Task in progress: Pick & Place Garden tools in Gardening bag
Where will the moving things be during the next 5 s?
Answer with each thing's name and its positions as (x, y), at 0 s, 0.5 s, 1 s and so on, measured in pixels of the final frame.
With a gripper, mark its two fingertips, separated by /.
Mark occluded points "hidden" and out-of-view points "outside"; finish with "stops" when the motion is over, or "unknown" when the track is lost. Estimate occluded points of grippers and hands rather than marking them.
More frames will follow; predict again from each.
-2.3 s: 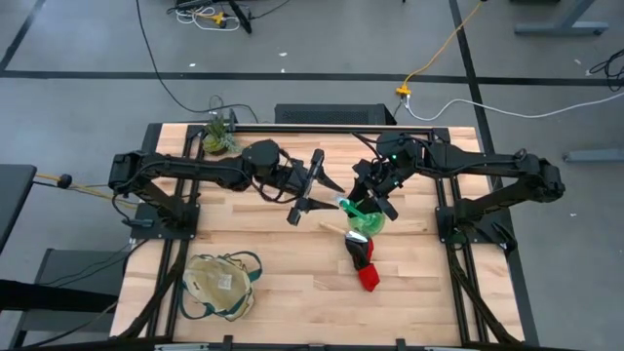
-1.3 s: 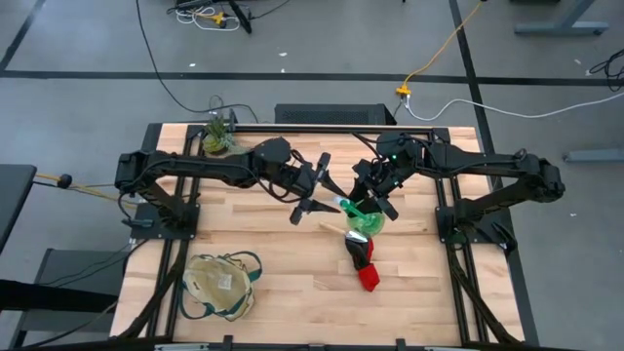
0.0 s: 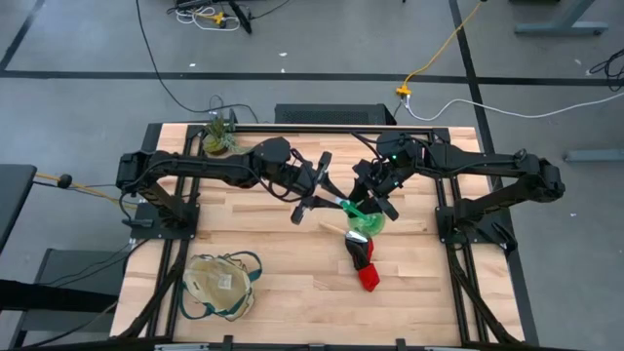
green spray bottle: (363, 218) (363, 218) (362, 219) (361, 220) (350, 214) (323, 214) (299, 216) (276, 218) (265, 230) (254, 241) (239, 253)
robot's left gripper: (346, 199)/(343, 207) (346, 199)/(343, 206) (345, 200)/(343, 205) (345, 201)/(342, 206) (335, 196)/(332, 201) (307, 195)/(305, 200) (282, 189)/(280, 194) (262, 202)/(259, 207) (253, 213)/(250, 218) (245, 226)/(242, 231) (230, 245)/(225, 250)
robot's right gripper: (349, 216)/(344, 208) (349, 216)/(344, 207) (349, 217)/(343, 207) (354, 222)/(344, 209) (361, 198)/(353, 185) (360, 186)/(355, 172) (357, 179)/(353, 166) (354, 170)/(352, 161) (352, 177)/(352, 177) (349, 184)/(349, 184) (348, 185)/(348, 185)

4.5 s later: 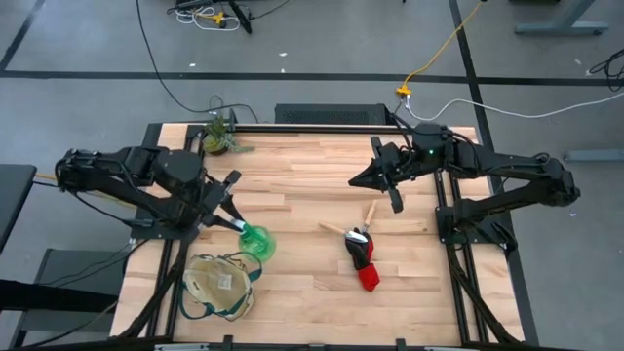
green spray bottle: (254, 241) (239, 253) (223, 266) (211, 277) (207, 282) (209, 279) (216, 279) (221, 279) (222, 286) (226, 290) (229, 292)
robot's left gripper: (245, 226)/(242, 231) (230, 245)/(225, 250) (213, 249)/(208, 254) (214, 270)/(209, 275) (207, 273)/(203, 277) (214, 263)/(210, 268) (217, 263)/(213, 267) (227, 270)/(223, 274) (233, 276)/(229, 281) (237, 285)/(233, 289) (239, 287)/(236, 292)

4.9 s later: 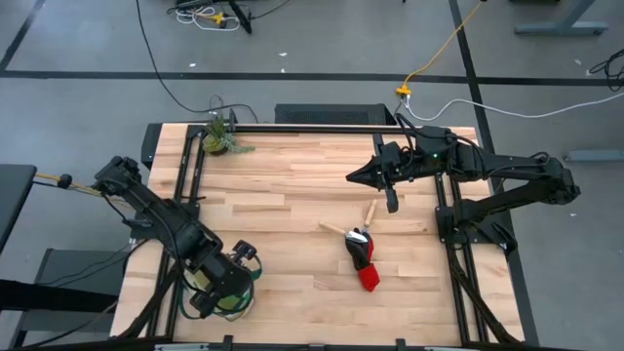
robot's left gripper: (239, 287)/(236, 292) (242, 290)/(239, 295) (242, 289)/(239, 295) (244, 287)/(237, 297) (248, 282)/(236, 298) (262, 247)/(257, 260) (271, 228)/(269, 238) (269, 212)/(269, 216) (256, 192)/(256, 193) (254, 192)/(254, 193) (248, 195)/(248, 195)

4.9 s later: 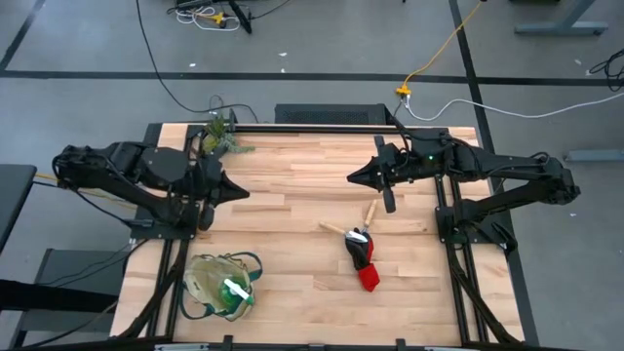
robot's right gripper: (348, 180)/(348, 178) (348, 180)/(348, 169) (348, 182)/(349, 166) (349, 184)/(350, 168) (342, 203)/(344, 187) (338, 217)/(339, 202) (341, 228)/(342, 213) (340, 234)/(342, 219) (339, 235)/(341, 221) (337, 235)/(340, 221) (343, 239)/(346, 225)

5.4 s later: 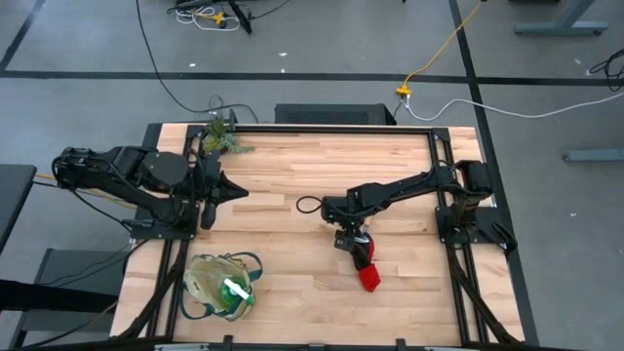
small wooden-handled trowel: (344, 232) (344, 232) (344, 232) (345, 231) (345, 231) (345, 229) (345, 222) (344, 214) (348, 204) (357, 195) (365, 187)
robot's right gripper: (340, 238)/(344, 224) (339, 240)/(342, 227) (339, 239)/(342, 229) (339, 237)/(341, 231) (340, 236)/(341, 232) (340, 236)/(341, 231) (337, 230)/(338, 226) (336, 219)/(337, 214) (340, 208)/(341, 203) (351, 200)/(352, 195) (361, 192)/(361, 186)

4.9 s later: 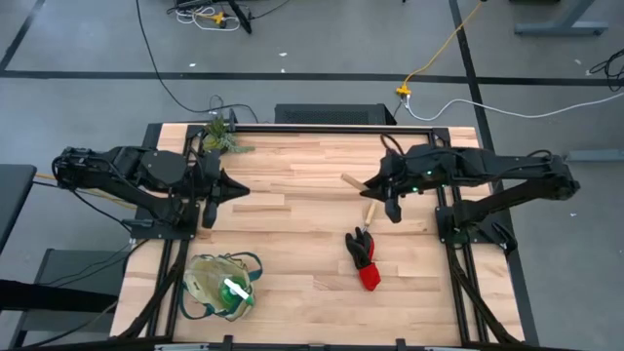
small wooden-handled trowel: (366, 189) (362, 178) (360, 171) (358, 166) (340, 165) stops
robot's left gripper: (249, 190)/(249, 192) (251, 188)/(251, 190) (251, 187)/(251, 189) (251, 185)/(251, 186) (254, 179)/(254, 181) (255, 163)/(255, 166) (255, 156)/(256, 171) (264, 151)/(264, 168) (289, 146)/(287, 164) (308, 139)/(307, 156) (320, 140)/(319, 156)
robot's right gripper: (360, 194)/(360, 188) (355, 181)/(355, 175) (353, 167)/(353, 161) (349, 166)/(349, 160) (331, 167)/(331, 160) stops

